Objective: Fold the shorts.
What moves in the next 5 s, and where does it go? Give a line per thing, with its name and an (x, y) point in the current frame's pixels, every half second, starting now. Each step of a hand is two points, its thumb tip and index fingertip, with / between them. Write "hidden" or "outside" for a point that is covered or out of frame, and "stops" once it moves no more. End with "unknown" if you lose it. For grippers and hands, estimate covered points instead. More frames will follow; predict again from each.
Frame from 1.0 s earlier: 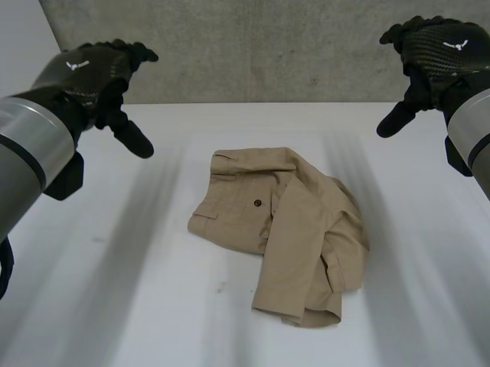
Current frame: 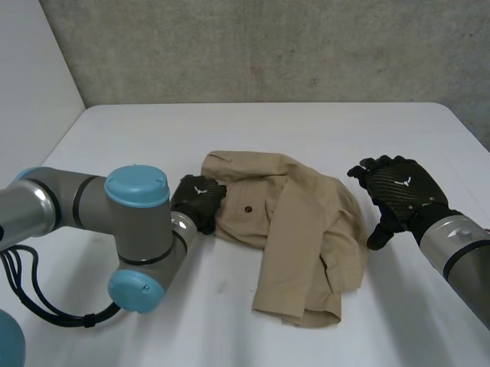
khaki shorts: (289, 229) (227, 198) (181, 178) (200, 201) (218, 225) (227, 225) (220, 190) (235, 226) (234, 190) (226, 130) (224, 101)
left robot hand: (209, 230)/(224, 191) (252, 180)/(269, 139) (274, 156)/(293, 112) (215, 237)/(232, 183) (156, 317)/(171, 253) (144, 283)/(156, 237) (118, 148)/(119, 126) (142, 189)/(148, 164) (145, 164)/(152, 137) (140, 110)/(146, 82) (136, 92)/(143, 63)
right robot hand: (371, 245)/(350, 174) (373, 246)/(352, 174) (372, 246)/(351, 179) (356, 245)/(335, 197) (339, 244)/(319, 215) (339, 241)/(322, 217) (362, 143)/(356, 128) (347, 221)/(325, 183) (344, 188)/(322, 149) (346, 114)/(330, 82) (351, 81)/(338, 55)

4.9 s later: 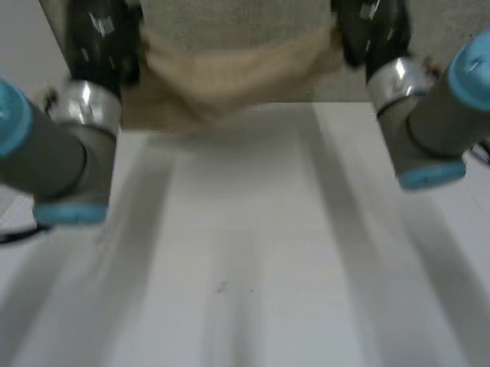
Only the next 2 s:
khaki shorts: (220, 83) (239, 176) (256, 240) (269, 215) (268, 214)
left robot hand: (136, 67)/(141, 38) (137, 190)/(151, 161) (149, 239)/(168, 206) (194, 172)/(207, 124) (168, 192)/(179, 125)
right robot hand: (348, 55)/(337, 29) (362, 186)/(341, 158) (365, 258)/(343, 225) (381, 208)/(362, 159) (372, 242)/(350, 182)

